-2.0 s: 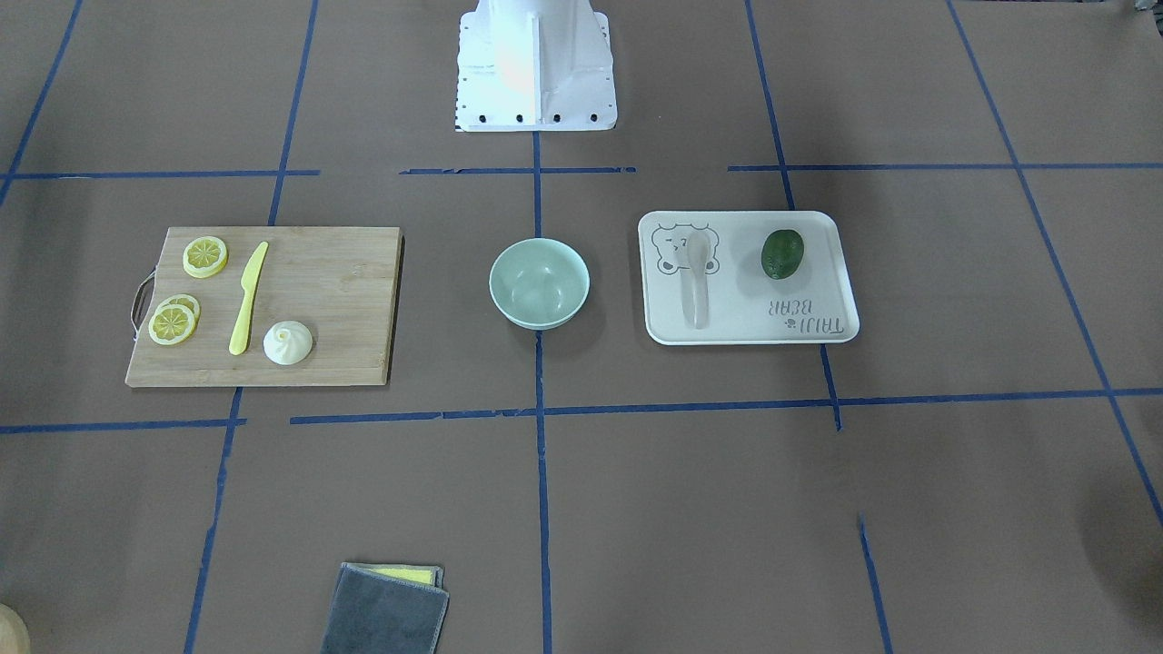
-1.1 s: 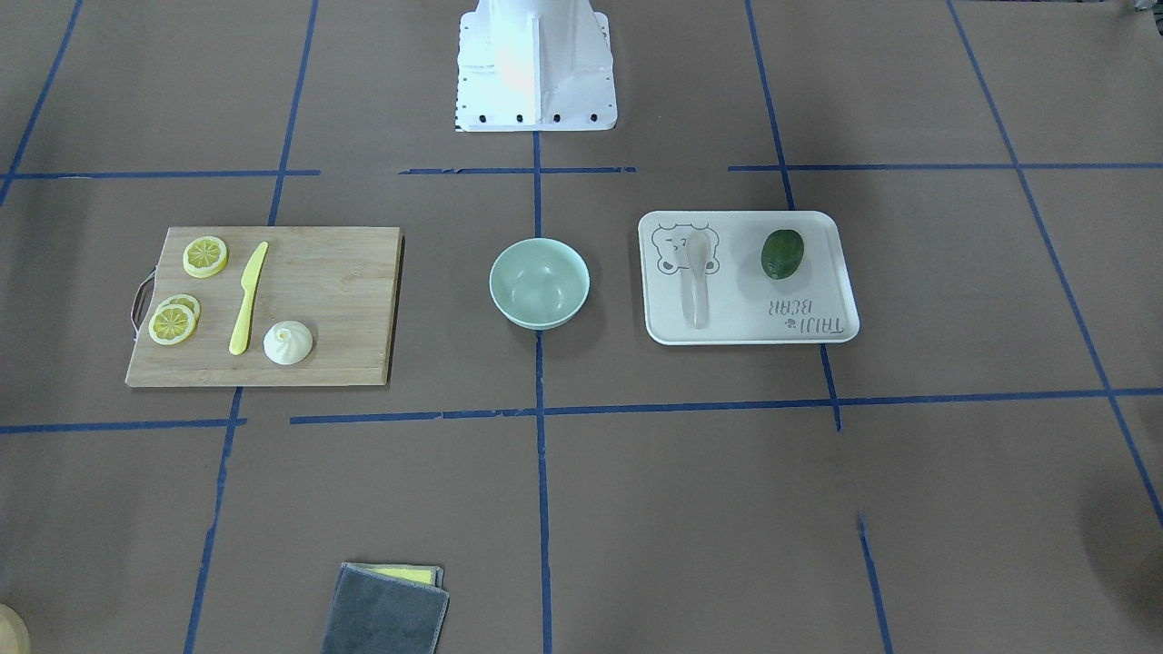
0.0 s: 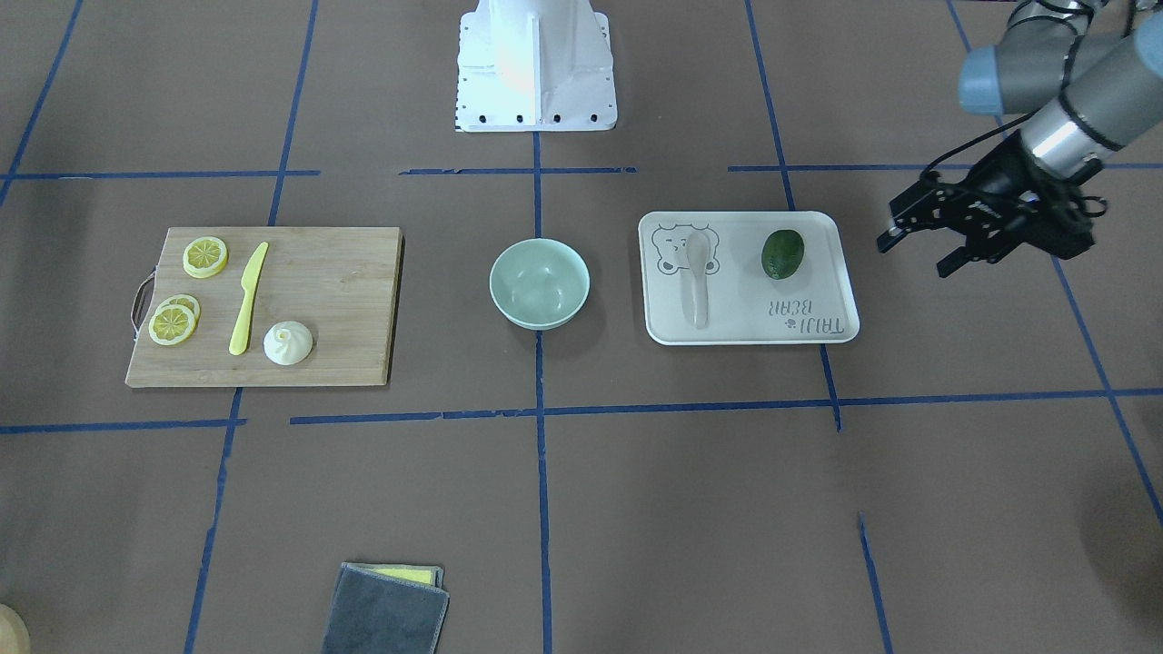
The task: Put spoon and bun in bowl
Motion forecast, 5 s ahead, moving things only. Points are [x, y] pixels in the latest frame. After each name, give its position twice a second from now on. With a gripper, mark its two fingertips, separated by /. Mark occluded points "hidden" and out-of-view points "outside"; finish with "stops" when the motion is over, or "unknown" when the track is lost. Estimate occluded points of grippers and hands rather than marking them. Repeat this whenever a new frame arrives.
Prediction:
white spoon: [696, 274] [696, 274] [696, 274] [696, 274] [696, 274] [654, 283] [594, 295] [543, 305] stops
robot's left gripper: [936, 271]/[880, 248] [777, 302]/[716, 288] [726, 294]/[674, 282] [718, 294]/[678, 284] [699, 288]/[688, 286] [655, 283]/[644, 281] [562, 292]/[550, 290] [556, 306]/[533, 301] [609, 319]/[552, 305] [694, 324]/[634, 308] [707, 326]/[646, 310]
robot's right gripper: outside outside outside outside outside outside [12, 267]/outside [70, 264]/[2, 281] [173, 263]/[106, 272] [307, 314]/[239, 317] [333, 353]/[268, 353]

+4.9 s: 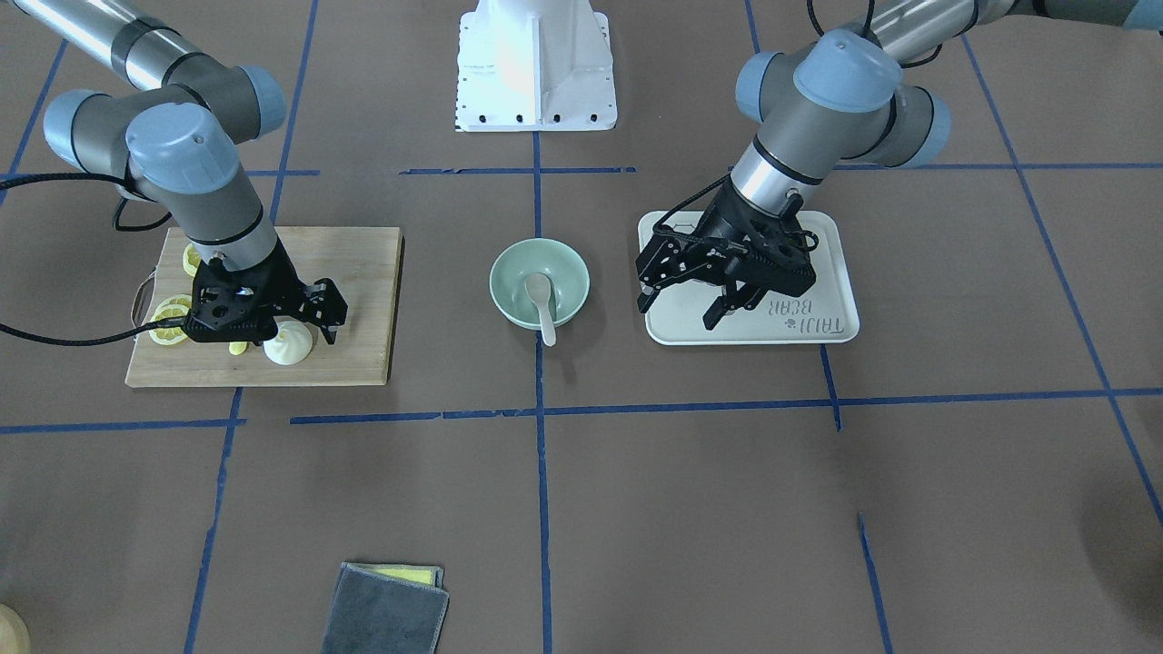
white bun: [287, 342] [285, 343] [283, 344] [284, 344] [301, 339] [317, 333] [363, 317] [480, 276] [541, 266] [559, 280] [550, 275]
robot's left gripper: [706, 325]/[645, 309] [708, 327]/[648, 312] [708, 327]/[647, 311] [708, 326]/[647, 310] [709, 325]/[648, 309] [710, 324]/[650, 308] [738, 298]/[679, 278] [819, 284]/[757, 260] [832, 285]/[770, 262] [841, 297]/[777, 274] [904, 310]/[839, 288]
robot's right gripper: [333, 349]/[267, 349] [329, 356]/[264, 356] [309, 356]/[243, 354] [306, 349]/[242, 347] [313, 346]/[257, 345] [300, 345]/[286, 345] [377, 313]/[367, 313] [508, 260]/[497, 260] [560, 265]/[537, 264] [569, 270]/[511, 268] [497, 280]/[436, 276]

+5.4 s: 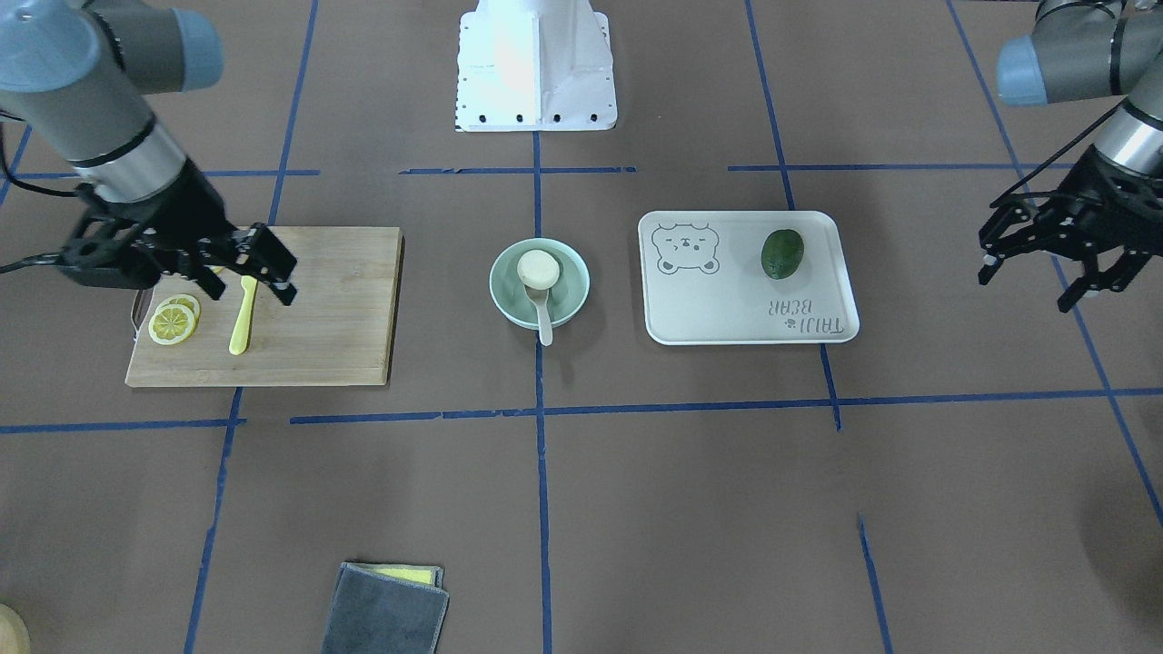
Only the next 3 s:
robot's left gripper: [1050, 308]/[977, 283] outside/[1118, 246] outside outside outside outside outside
robot's right gripper: [300, 299]/[234, 295] [53, 283]/outside outside outside outside outside outside

